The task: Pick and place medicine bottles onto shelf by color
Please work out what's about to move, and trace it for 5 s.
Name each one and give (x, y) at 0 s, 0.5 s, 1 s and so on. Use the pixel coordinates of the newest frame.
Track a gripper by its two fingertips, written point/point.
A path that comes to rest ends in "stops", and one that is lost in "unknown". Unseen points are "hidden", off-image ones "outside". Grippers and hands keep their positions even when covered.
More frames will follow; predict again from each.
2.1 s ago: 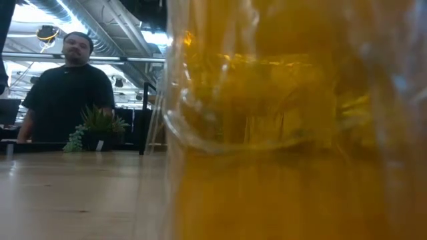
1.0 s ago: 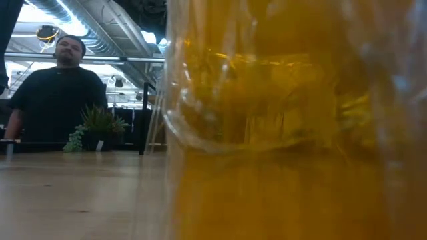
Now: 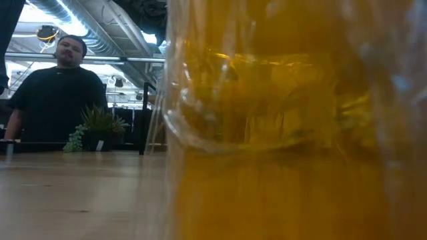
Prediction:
black gripper: outside outside outside outside outside outside outside (155, 43)/(164, 31) (96, 23)/(104, 17) outside outside

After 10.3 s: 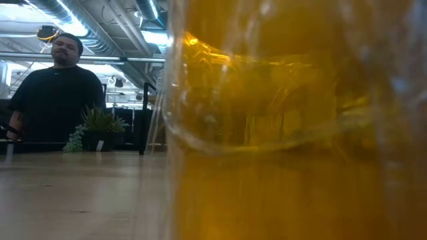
pink medicine bottle: hidden hidden (137, 59) (168, 103) (162, 135) (159, 136) hidden hidden hidden hidden hidden
black gripper: outside outside (131, 44)/(145, 37) (161, 87)/(176, 83) (155, 119)/(171, 117) (153, 122)/(169, 121) (160, 121)/(178, 120) (162, 120)/(181, 120) (162, 120)/(181, 120) (162, 121)/(181, 121) (165, 123)/(184, 123)

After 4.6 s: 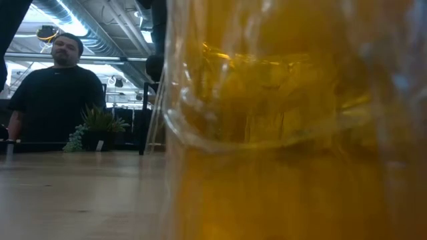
black gripper: (162, 121)/(181, 121) (165, 124)/(185, 124) (167, 125)/(186, 125) (171, 109)/(190, 108) outside outside outside outside outside outside outside

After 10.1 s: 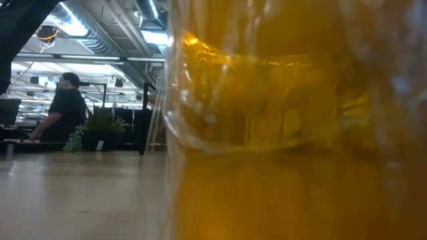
black gripper: outside outside outside (147, 17)/(180, 5) (120, 9)/(159, 2) (110, 15)/(160, 0) (111, 18)/(165, 0) (118, 21)/(171, 1) (129, 27)/(180, 6) (141, 35)/(190, 12) (144, 42)/(193, 17)

